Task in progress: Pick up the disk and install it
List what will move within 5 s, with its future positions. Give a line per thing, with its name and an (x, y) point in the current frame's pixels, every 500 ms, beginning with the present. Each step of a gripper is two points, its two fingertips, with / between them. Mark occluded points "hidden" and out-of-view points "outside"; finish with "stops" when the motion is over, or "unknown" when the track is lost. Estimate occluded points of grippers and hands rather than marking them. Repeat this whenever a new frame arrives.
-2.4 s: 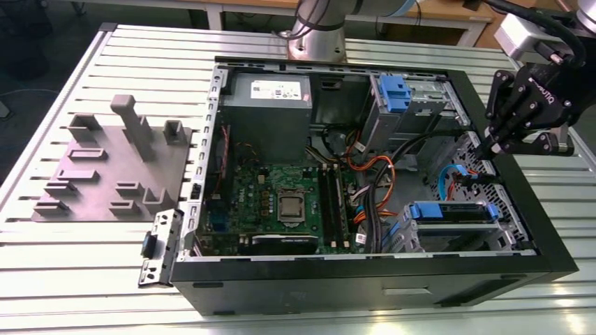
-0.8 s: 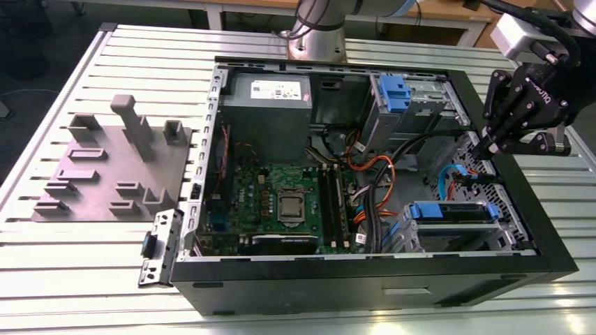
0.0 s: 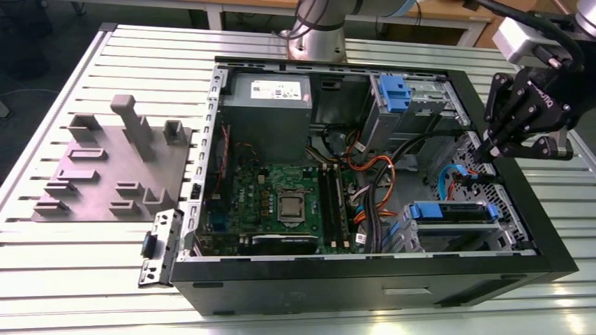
gripper: (482, 159)/(482, 159) (484, 162)/(484, 162) (486, 165)/(487, 165) (486, 163)/(489, 168) (485, 165)/(490, 174) (485, 170)/(490, 179) (484, 173)/(489, 182) (481, 172)/(489, 186) (484, 177)/(486, 181) stops

